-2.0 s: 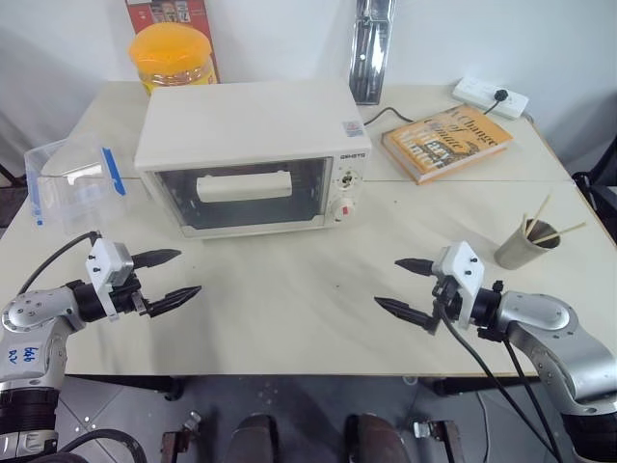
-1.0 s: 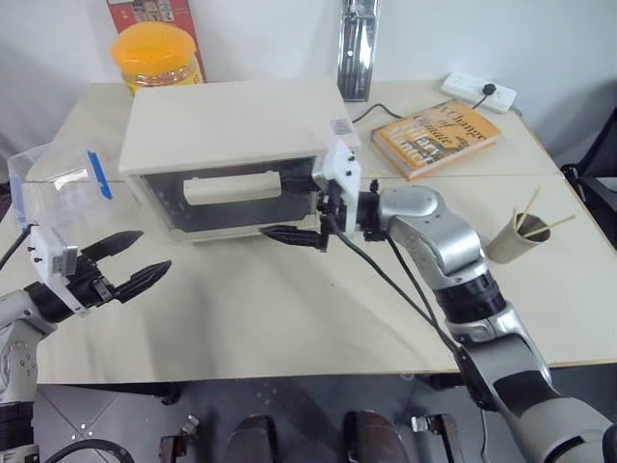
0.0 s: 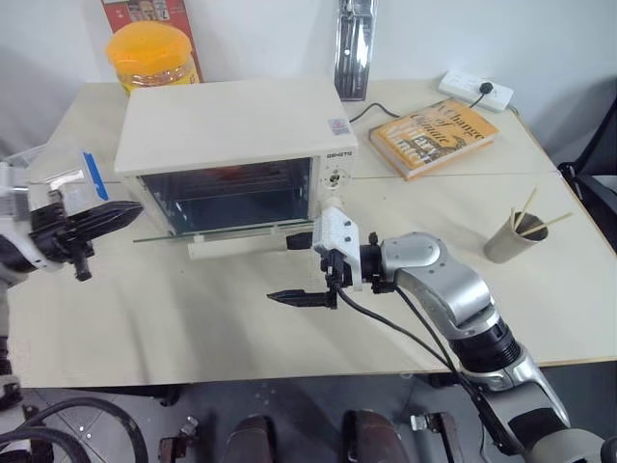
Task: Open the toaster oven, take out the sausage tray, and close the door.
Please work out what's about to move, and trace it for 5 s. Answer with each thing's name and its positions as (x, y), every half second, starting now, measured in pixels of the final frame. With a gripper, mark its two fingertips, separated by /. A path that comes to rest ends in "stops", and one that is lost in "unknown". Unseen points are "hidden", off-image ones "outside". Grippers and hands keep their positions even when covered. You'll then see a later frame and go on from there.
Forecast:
white toaster oven: (236, 158) (243, 157) (239, 158) (234, 158) (229, 159) (225, 160) (222, 159) (222, 158) (222, 158) (221, 157) (226, 156)
glass oven door with white handle: (234, 236) (243, 247) (244, 263) (243, 277) (240, 278) (237, 278) (234, 275) (233, 273) stops
metal baking tray: (227, 173) (233, 172) (230, 172) (225, 173) (220, 175) (217, 176) (224, 185) (227, 191) (227, 195) (227, 199) (232, 219)
red sausage: hidden hidden hidden hidden hidden hidden (202, 177) (202, 183) (201, 188) (200, 193) (206, 212)
red sausage: hidden hidden hidden hidden hidden hidden (253, 164) (254, 168) (254, 173) (254, 178) (259, 196)
left gripper: (141, 204)/(144, 207) (201, 231)/(203, 236) (207, 243)/(210, 248) (211, 249)/(218, 260) (138, 212)/(174, 235) (135, 203)/(171, 221) (156, 182)/(188, 200) (160, 178)/(193, 195) (159, 179)/(191, 197) (158, 180)/(189, 199) (150, 193)/(180, 208)
right gripper: (270, 242)/(266, 295) (325, 274)/(316, 319) (300, 254)/(285, 286) (274, 236)/(251, 257) (245, 190)/(240, 210) (237, 192)/(238, 201) (236, 202)/(237, 207) (241, 206)/(242, 211) (245, 208)/(246, 213) (250, 210)/(251, 215) (259, 228)/(260, 233)

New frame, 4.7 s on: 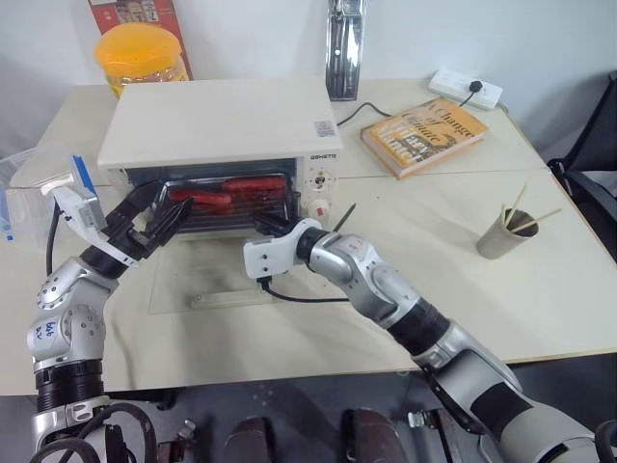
metal baking tray: (227, 205) (235, 229) (239, 240) (234, 236) (232, 250) (237, 257) (240, 260) (242, 260) (243, 264) (239, 266) (225, 269)
red sausage: (200, 197) (210, 223) (212, 234) (202, 229) (200, 243) (208, 244) (213, 239) (216, 240) (221, 246) (215, 246) (200, 251)
red sausage: (254, 183) (263, 204) (267, 212) (263, 203) (258, 213) (258, 219) (259, 216) (261, 215) (264, 224) (260, 224) (249, 226)
left gripper: (161, 180)/(193, 198) (144, 201)/(171, 215) (148, 229)/(165, 240) (181, 256)/(182, 267) (198, 253)/(197, 262) (205, 257)/(207, 264) (208, 257)/(210, 264) (212, 259)/(214, 265) (217, 262)/(218, 269) (212, 262)/(214, 269) (198, 268)/(201, 275)
right gripper: (252, 214)/(253, 219) (264, 238)/(265, 243) (271, 248)/(273, 254) (269, 243)/(271, 248) (268, 252)/(270, 257) (272, 253)/(273, 259) (275, 254)/(276, 260) (271, 249)/(276, 268) (265, 245)/(274, 287) (285, 265)/(290, 313) (325, 268)/(325, 317)

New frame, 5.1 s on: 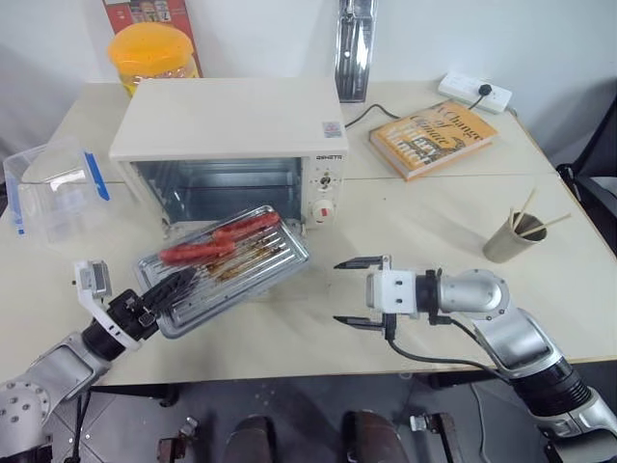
white toaster oven: (229, 155) (231, 155) (232, 155) (231, 155) (229, 155) (230, 155) (232, 155) (224, 155) (236, 153) (246, 152) (238, 153)
glass oven door with white handle: (233, 266) (234, 266) (235, 266) (234, 266) (231, 256) (228, 229) (227, 202) (218, 194) (229, 191) (237, 189) (231, 190)
metal baking tray: (222, 270) (200, 283) (158, 294) (101, 300) (53, 308) (44, 318) (105, 322) (212, 288) (251, 297) (273, 298) (271, 297)
red sausage: (197, 252) (174, 271) (131, 288) (72, 304) (21, 319) (24, 312) (78, 312) (185, 268) (226, 273) (254, 275) (253, 274)
red sausage: (247, 227) (221, 235) (177, 241) (110, 247) (48, 255) (42, 264) (117, 270) (231, 243) (273, 257) (298, 267) (296, 266)
left gripper: (195, 269)/(198, 276) (174, 284)/(178, 291) (135, 300)/(140, 306) (78, 316)/(85, 322) (23, 333)/(33, 339) outside (104, 332)/(111, 340) (183, 287)/(187, 295) (221, 290)/(223, 298) (246, 290)/(245, 298) (225, 289)/(228, 296)
right gripper: (334, 267)/(333, 316) (333, 276)/(333, 296) (325, 283)/(325, 289) (308, 288)/(308, 291) (288, 276)/(288, 279) (287, 250)/(287, 253) (302, 242)/(302, 245) (341, 246)/(340, 263) (378, 237)/(374, 283) (393, 250)/(389, 294) (391, 246)/(388, 290)

